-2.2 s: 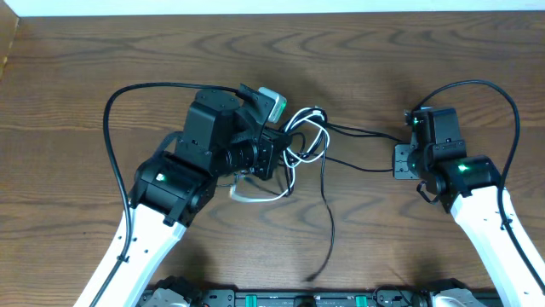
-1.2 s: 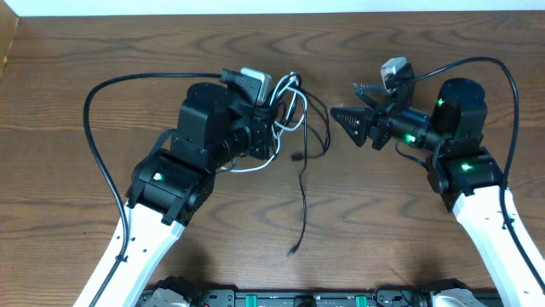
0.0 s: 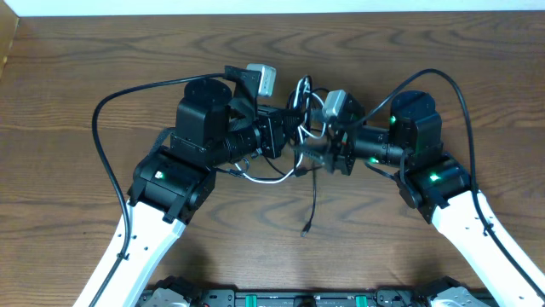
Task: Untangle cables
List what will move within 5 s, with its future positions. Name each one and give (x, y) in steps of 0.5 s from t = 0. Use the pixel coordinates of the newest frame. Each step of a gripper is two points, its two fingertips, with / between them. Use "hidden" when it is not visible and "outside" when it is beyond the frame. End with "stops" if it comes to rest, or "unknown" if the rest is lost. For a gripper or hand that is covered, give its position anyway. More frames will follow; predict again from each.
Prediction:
white cable: (298, 131) (289, 128) (302, 132) (304, 115) (305, 109) (307, 98) (310, 98) (311, 111) (301, 119) (278, 127) (275, 141)
long black cable: (301, 143) (301, 145) (317, 153) (317, 146) (316, 143) (313, 140) (316, 139) (316, 145) (307, 153) (293, 158) (286, 165)
short black cable: (291, 140) (291, 141) (310, 150) (309, 132) (308, 130) (308, 127) (310, 128) (303, 136) (288, 144) (274, 156) (271, 172)
robot's left gripper: (302, 114)/(304, 114) (298, 112)/(304, 113) (273, 120)/(300, 125) (272, 123)/(300, 129) (275, 126)/(302, 129) (290, 136)/(314, 139) (311, 141)/(312, 141) (286, 122)/(287, 122) (265, 111)/(266, 111) (260, 110)/(262, 110) (259, 109)/(265, 110)
robot's right gripper: (295, 145)/(307, 118) (299, 133)/(299, 133) (314, 114)/(314, 114) (316, 104)/(316, 104) (315, 100)/(315, 100) (312, 98)/(312, 98) (312, 100)/(312, 100) (339, 104)/(339, 104) (348, 115)/(349, 115) (337, 119)/(367, 110) (335, 120)/(369, 109)

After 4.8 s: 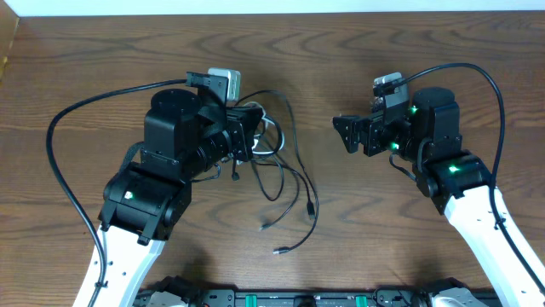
white cable: (260, 136) (279, 142) (274, 139) (274, 139) (274, 139) (274, 139) (274, 135) (275, 124) (274, 116) (285, 127) (317, 139)
long black cable: (285, 160) (285, 165) (284, 160) (284, 160) (284, 160) (284, 160) (284, 158) (285, 151) (279, 135) (284, 136) (307, 145)
short black cable: (271, 166) (270, 171) (267, 164) (267, 164) (267, 164) (267, 164) (265, 161) (262, 152) (255, 140) (260, 145) (289, 153)
robot's left gripper: (260, 110)/(262, 110) (258, 115)/(281, 119) (214, 109)/(247, 108) (210, 131)/(239, 128) (221, 145)/(249, 142) (225, 150)/(249, 148) (228, 148)/(250, 145) (240, 144)/(242, 144) (232, 96)/(234, 97) (246, 98)/(247, 99) (288, 106)/(290, 108)
robot's right gripper: (335, 120)/(369, 109) (335, 120)/(369, 109) (335, 120)/(369, 109) (335, 120)/(369, 109) (335, 119)/(369, 109) (335, 119)/(369, 109) (335, 119)/(369, 108) (335, 119)/(369, 108) (334, 119)/(368, 108) (319, 117)/(346, 96) (321, 118)/(353, 102)

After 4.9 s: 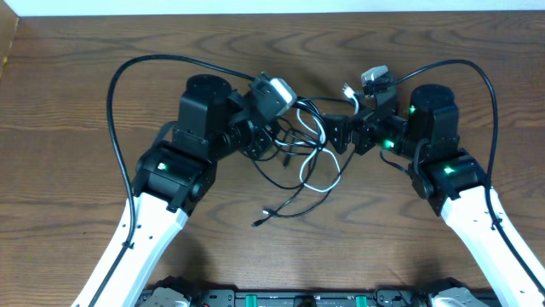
white cable: (318, 140) (306, 136) (294, 133) (282, 130) (284, 126) (286, 125) (289, 125) (293, 127) (296, 123) (298, 117) (296, 118)
long black cable: (307, 147) (301, 135) (294, 123) (288, 111) (287, 107) (291, 106) (300, 111) (307, 115) (310, 115) (311, 112) (308, 109)
short black cable: (290, 153) (280, 150) (269, 147) (259, 144) (263, 144) (267, 147) (273, 151) (279, 155) (285, 152) (291, 145) (300, 145)
robot's left gripper: (284, 106)/(286, 107) (274, 100)/(275, 102) (244, 90)/(246, 92) (237, 90)/(239, 91) (218, 84)/(220, 85) (254, 93)/(256, 94) (270, 100)/(272, 102) (275, 103)/(276, 104) (282, 108)/(284, 109) (285, 98)/(287, 100) (275, 94)/(277, 95)
robot's right gripper: (318, 119)/(349, 100) (339, 127)/(377, 121) (353, 121)/(393, 122) (322, 112)/(350, 99) (317, 123)/(338, 99) (301, 143)/(311, 107) (297, 153)/(303, 115) (299, 136)/(311, 108) (303, 122)/(320, 99) (306, 121)/(316, 109) (311, 115)/(311, 115)

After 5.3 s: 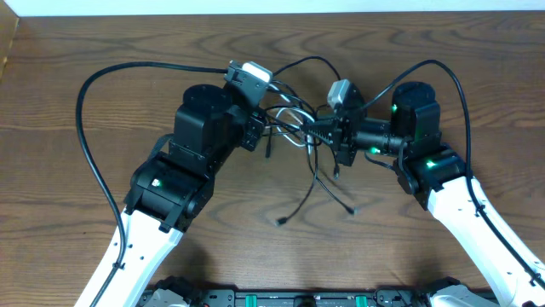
white cable: (291, 121) (282, 125) (270, 119) (258, 113) (287, 117) (299, 120) (300, 122) (299, 120) (299, 120) (295, 116) (296, 110)
long black cable: (304, 106) (297, 104) (289, 102) (281, 101) (300, 104) (309, 105) (311, 106) (310, 105) (308, 103) (305, 100) (304, 98)
short black cable: (302, 147) (282, 143) (270, 143) (259, 143) (288, 144) (300, 145) (301, 146) (302, 144) (302, 142) (299, 141) (302, 136)
robot's left gripper: (253, 89)/(255, 90) (233, 101)/(235, 102) (222, 99)/(224, 99) (225, 95)/(227, 95) (269, 95)/(270, 96) (278, 99)/(280, 100) (282, 100)/(283, 101) (282, 99)/(284, 100) (282, 99)/(283, 100) (274, 95)/(275, 96) (275, 88)/(276, 89)
robot's right gripper: (303, 126)/(303, 126) (310, 124)/(310, 124) (334, 120)/(334, 120) (349, 115)/(352, 114) (320, 136)/(331, 120) (321, 136)/(330, 121) (323, 131)/(328, 122) (326, 125)/(338, 113) (334, 115)/(350, 108) (334, 123)/(339, 119) (330, 125)/(337, 120)

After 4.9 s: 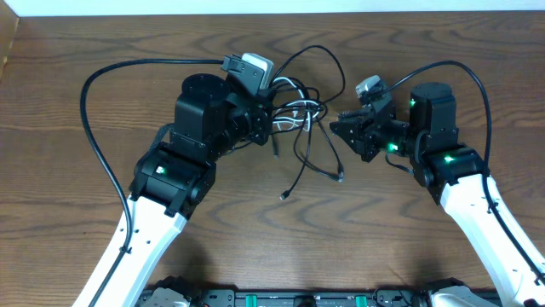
white cable: (295, 109) (301, 113) (307, 119) (310, 122) (311, 125) (305, 124) (305, 118) (279, 118) (257, 124) (248, 136) (278, 137)
long black cable: (302, 97) (309, 101) (315, 104) (316, 106) (314, 111) (306, 123) (309, 119) (293, 112) (278, 111) (271, 114) (291, 118)
short black cable: (301, 136) (307, 139) (311, 142) (317, 144) (317, 145) (300, 142) (311, 136) (302, 140) (280, 143) (265, 151) (288, 156)
robot's left gripper: (274, 88)/(275, 88) (285, 94)/(286, 95) (297, 102)/(298, 103) (306, 107)/(308, 108) (291, 99)/(293, 100) (240, 95)/(242, 95) (237, 95)/(239, 95) (192, 95)/(194, 95) (211, 90)/(213, 90) (257, 94)/(259, 95) (281, 100)/(282, 101)
robot's right gripper: (331, 125)/(338, 120) (327, 125)/(333, 119) (323, 128)/(340, 113) (324, 127)/(339, 114) (331, 123)/(331, 123) (340, 124)/(340, 124) (362, 129)/(362, 129) (386, 132)/(386, 132) (381, 125)/(391, 127) (344, 127)/(365, 117) (314, 140)/(337, 115)

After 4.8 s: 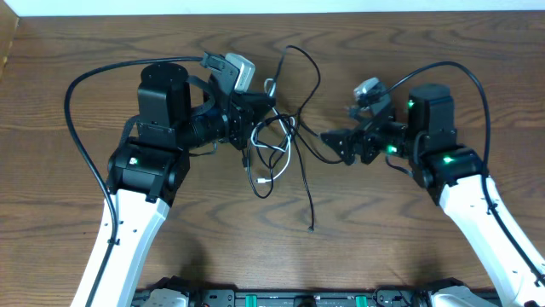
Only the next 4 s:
white cable: (272, 136) (285, 138) (301, 140) (320, 141) (338, 142) (345, 138) stops
long black cable: (286, 118) (300, 119) (307, 116) (312, 110) (316, 104) (307, 134) (303, 141) stops
short black cable: (285, 155) (292, 157) (309, 156) (333, 153) (357, 150) (366, 153) stops
robot's left gripper: (274, 98)/(275, 99) (294, 106)/(295, 107) (326, 117)/(326, 119) (319, 105)/(320, 107) (275, 82)/(276, 84) (214, 72)/(215, 73) (216, 85)/(218, 86) (224, 96)/(230, 97) (228, 104)/(252, 106)
robot's right gripper: (322, 136)/(347, 115) (314, 140)/(337, 113) (308, 136)/(333, 110) (328, 136)/(363, 126) (359, 132)/(398, 135) (365, 130)/(404, 135) (352, 120)/(389, 123) (336, 115)/(371, 114) (334, 108)/(365, 117)

